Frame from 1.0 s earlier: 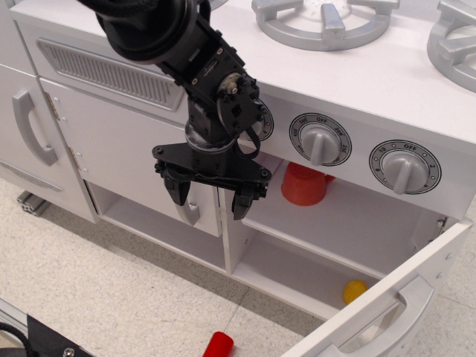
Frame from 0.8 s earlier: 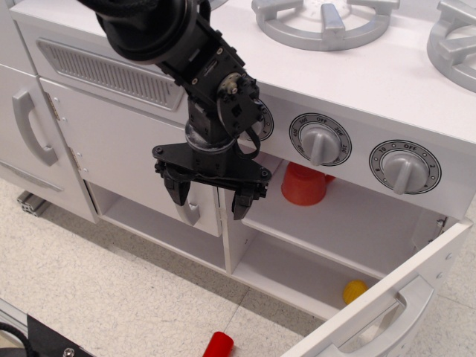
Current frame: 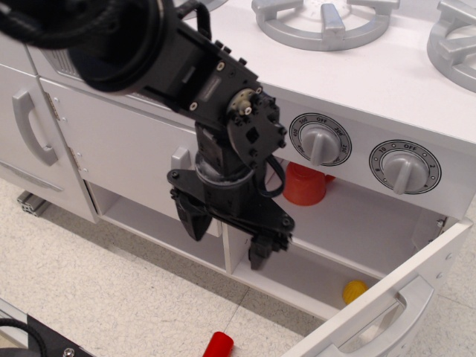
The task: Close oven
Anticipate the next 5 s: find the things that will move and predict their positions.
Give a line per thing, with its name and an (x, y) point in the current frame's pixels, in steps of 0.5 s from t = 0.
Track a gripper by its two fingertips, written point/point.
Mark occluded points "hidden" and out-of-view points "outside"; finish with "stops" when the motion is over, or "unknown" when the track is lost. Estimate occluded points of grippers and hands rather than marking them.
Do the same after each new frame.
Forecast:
white oven door with window: (376, 341) (376, 341) (376, 341) (367, 339) (327, 329) (317, 302) (315, 296) (316, 287) (318, 271) (322, 259) (324, 253)
red plastic cup: (305, 183) (305, 183) (305, 183) (305, 183) (305, 183) (305, 183) (305, 183) (305, 183) (305, 183) (293, 209) (274, 251)
black robot gripper: (197, 239)/(256, 269) (228, 285)/(288, 323) (237, 329)/(299, 356) (228, 326)/(288, 351) (207, 277)/(260, 318) (198, 260)/(255, 297) (205, 305)/(263, 342) (212, 288)/(269, 316) (217, 253)/(272, 271) (220, 240)/(275, 253) (221, 236)/(277, 246)

